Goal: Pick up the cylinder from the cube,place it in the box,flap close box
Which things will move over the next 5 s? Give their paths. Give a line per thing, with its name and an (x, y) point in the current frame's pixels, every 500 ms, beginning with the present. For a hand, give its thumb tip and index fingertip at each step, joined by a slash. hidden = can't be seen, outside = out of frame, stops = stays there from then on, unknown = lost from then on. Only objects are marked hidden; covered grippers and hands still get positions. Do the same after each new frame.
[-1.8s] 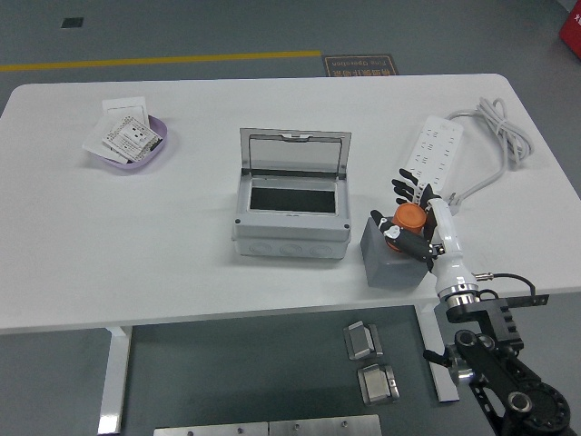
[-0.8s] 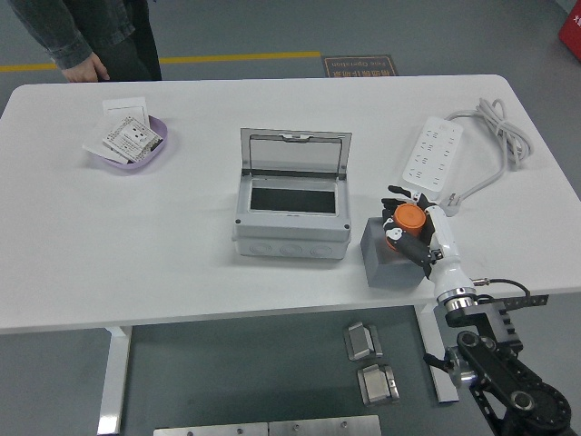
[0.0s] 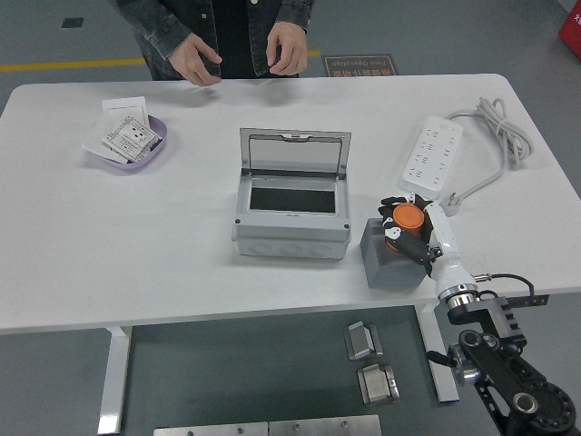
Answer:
orange cylinder: (404, 227) (408, 221) (392, 185) (346, 160) (305, 169) (294, 180) (298, 183) (296, 187) (294, 198) (292, 207) (293, 206)
black and white robot hand: (387, 216)/(382, 202) (389, 209)/(386, 194) (367, 179)/(361, 164) (320, 162)/(313, 147) (281, 177)/(275, 157) (272, 190)/(266, 167) (276, 194)/(270, 170) (273, 200)/(265, 174) (269, 210)/(265, 174) (268, 200)/(273, 153) (273, 159)/(283, 109)
human hand on the left: (221, 60)/(219, 80) (208, 78)/(206, 88) (201, 78)/(203, 78) (202, 77)/(207, 73) (202, 77)/(207, 73) (202, 77)/(207, 73) (202, 77)/(207, 73) (202, 77)/(207, 73) (202, 72)/(204, 73) (157, 50)/(153, 58) (66, 20)/(59, 27)
human hand on the right: (271, 64)/(273, 71) (289, 133)/(285, 160) (287, 134)/(284, 164) (286, 134)/(283, 163) (287, 134)/(284, 163) (287, 134)/(284, 163) (288, 134)/(284, 163) (288, 134)/(284, 163) (288, 134)/(284, 162) (272, 120)/(276, 139) (213, 88)/(230, 90)

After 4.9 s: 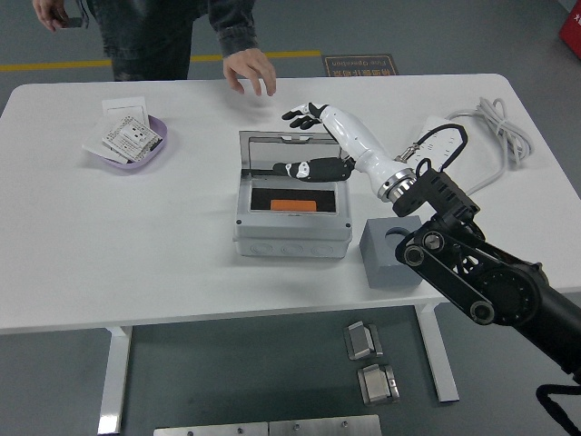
transparent hinged box lid: (294, 154) (295, 152) (295, 152) (295, 153) (294, 159) (293, 165) (293, 168) (293, 183) (293, 193) stops
black and white robot hand: (274, 168)/(283, 117) (268, 125)/(280, 75) (264, 149)/(273, 104) (262, 167)/(269, 121) (264, 186)/(269, 138) (261, 203)/(265, 153) (263, 211)/(267, 161) (260, 219)/(264, 170) (278, 220)/(284, 172) (313, 212)/(322, 167) (384, 173)/(396, 142)
human hand on the left: (66, 20)/(59, 27) outside outside (54, 20)/(56, 29) (67, 20)/(74, 24) (82, 16)/(87, 23) (84, 19)/(90, 25) (79, 23)/(88, 29) outside outside outside
human hand on the right: (241, 92)/(259, 94) (100, 74)/(114, 76) (162, 54)/(181, 66) (257, 132)/(272, 160) (260, 139)/(271, 165) (261, 143)/(271, 160) (261, 144)/(271, 159) (261, 144)/(272, 163) (213, 111)/(227, 124) (133, 55)/(152, 54) outside

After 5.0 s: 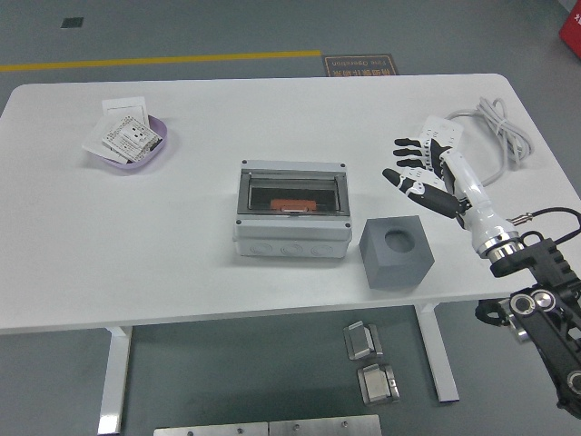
black and white robot hand: (384, 173)/(396, 142) (443, 184)/(419, 140) (473, 136)/(410, 138) (502, 126)/(438, 127) (524, 112)/(478, 114) (528, 107)/(485, 109) (534, 108)/(494, 110) (542, 111)/(508, 112) (540, 114)/(508, 116) (550, 110)/(519, 113) (564, 103)/(531, 106)

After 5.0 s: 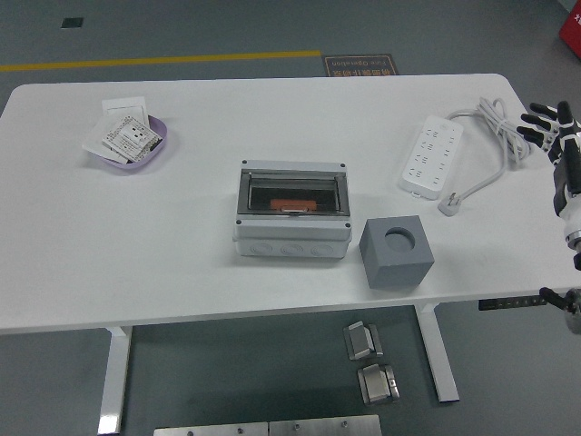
orange cylinder: (293, 206) (293, 206) (293, 206) (293, 206) (293, 206) (293, 206) (293, 206) (293, 206) (293, 206) (293, 206) (337, 213)
transparent hinged box lid: (293, 193) (293, 193) (293, 193) (293, 193) (293, 193) (293, 193) (295, 182) (298, 159) (295, 154) stops
black and white robot hand: (564, 103)/(531, 106) (562, 91)/(531, 94) (551, 92)/(521, 95) (536, 102)/(506, 106) (519, 111)/(490, 115) (512, 110)/(485, 114) (521, 105)/(495, 110) (526, 106)/(498, 109) (536, 98)/(508, 102) (544, 94)/(516, 98) (547, 90)/(519, 94)
human hand on the left: outside outside outside outside outside (119, 61)/(117, 68) (180, 39)/(182, 51) (222, 46)/(220, 61) (227, 50)/(226, 65) (221, 50)/(219, 65) (214, 51)/(213, 64)
human hand on the right: outside outside outside outside (182, 21)/(189, 30) (277, 99)/(286, 122) (290, 168)/(293, 199) (292, 148)/(291, 158) (293, 137)/(293, 148) (287, 138)/(283, 163) (321, 194)/(317, 208)

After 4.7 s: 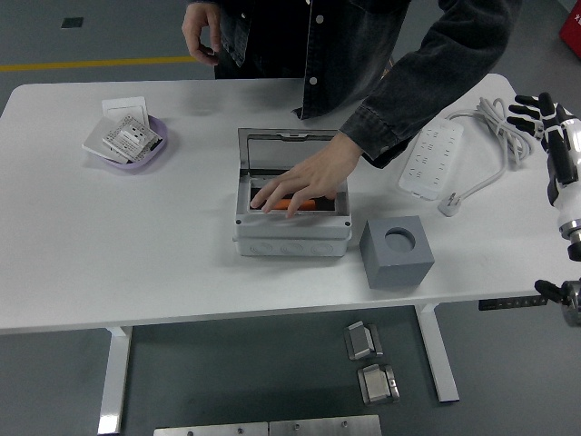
orange cylinder: (293, 206) (367, 218) (402, 226) stops
black and white robot hand: (545, 94)/(517, 99) (549, 87)/(520, 91) (554, 83)/(525, 86) (565, 87)/(533, 87) (545, 108)/(539, 95) (470, 148)/(509, 113) (432, 168)/(474, 128) (403, 187)/(430, 156) (387, 198)/(408, 171) (375, 208)/(395, 180) (374, 216)/(392, 187)
human hand on the left: (217, 49)/(216, 64) (212, 52)/(212, 64) (195, 50)/(193, 62) (104, 21)/(100, 29) (72, 58)/(64, 64) outside outside outside outside outside outside
human hand on the right: (272, 186)/(253, 205) (353, 200)/(360, 210) (393, 206)/(412, 207) (355, 121)/(370, 114) outside outside outside outside outside outside outside

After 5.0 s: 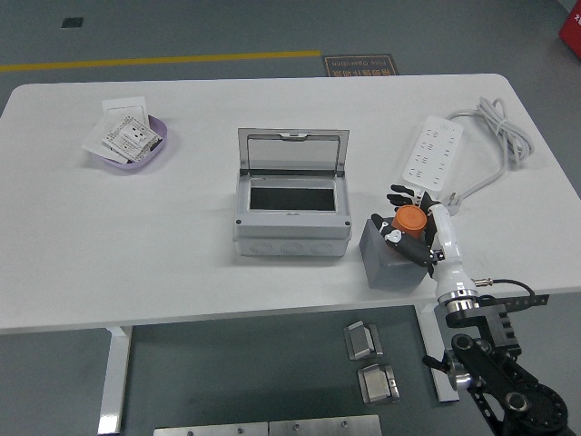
orange cylinder: (406, 228) (404, 228) (407, 225) (410, 216) (401, 193) (351, 173) (287, 173) (287, 180) (286, 183) (288, 180) (291, 185)
black and white robot hand: (374, 216)/(392, 187) (382, 215)/(390, 191) (387, 212)/(389, 194) (391, 204)/(389, 189) (377, 183)/(372, 170) (322, 170)/(315, 157) (261, 180)/(254, 161) (264, 189)/(257, 165) (264, 194)/(257, 169) (266, 191)/(259, 165) (271, 197)/(262, 171)

